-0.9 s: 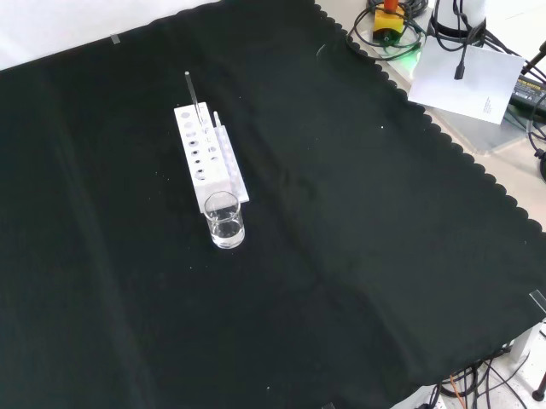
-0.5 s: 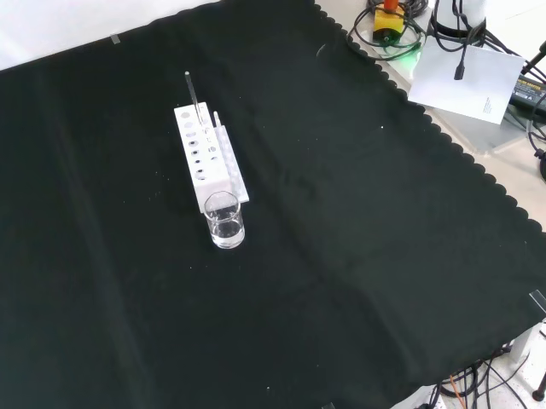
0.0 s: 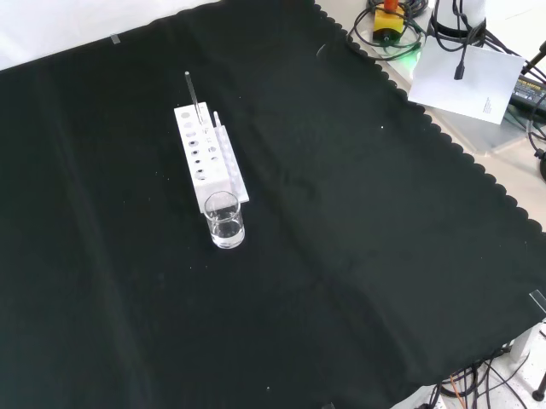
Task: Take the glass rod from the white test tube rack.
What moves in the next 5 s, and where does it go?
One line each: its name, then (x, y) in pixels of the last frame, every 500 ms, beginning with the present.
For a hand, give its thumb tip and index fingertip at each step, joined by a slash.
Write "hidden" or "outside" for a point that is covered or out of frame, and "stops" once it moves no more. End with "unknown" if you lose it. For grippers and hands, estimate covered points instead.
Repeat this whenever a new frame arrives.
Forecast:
white robot hand: outside outside outside outside outside (131, 26)/(191, 39) (142, 46)/(197, 55) (148, 62)/(200, 67) (155, 77)/(203, 79) (170, 90)/(203, 87) (175, 95)/(201, 90)

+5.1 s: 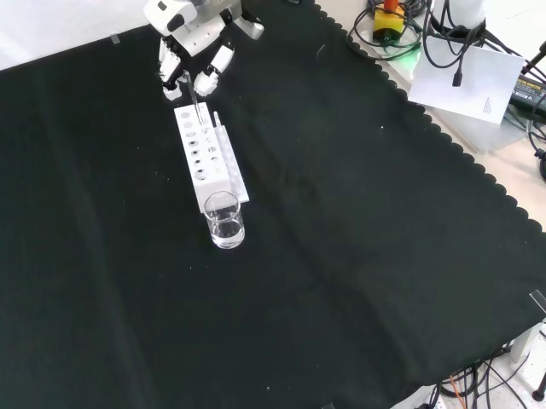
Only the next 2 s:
clear glass rod: (198, 111) (198, 111) (197, 106) (195, 97) (192, 89)
white robot hand: (176, 95)/(200, 91) (181, 96)/(198, 91) (182, 89)/(195, 83) (180, 76)/(192, 70) (179, 63)/(189, 58)

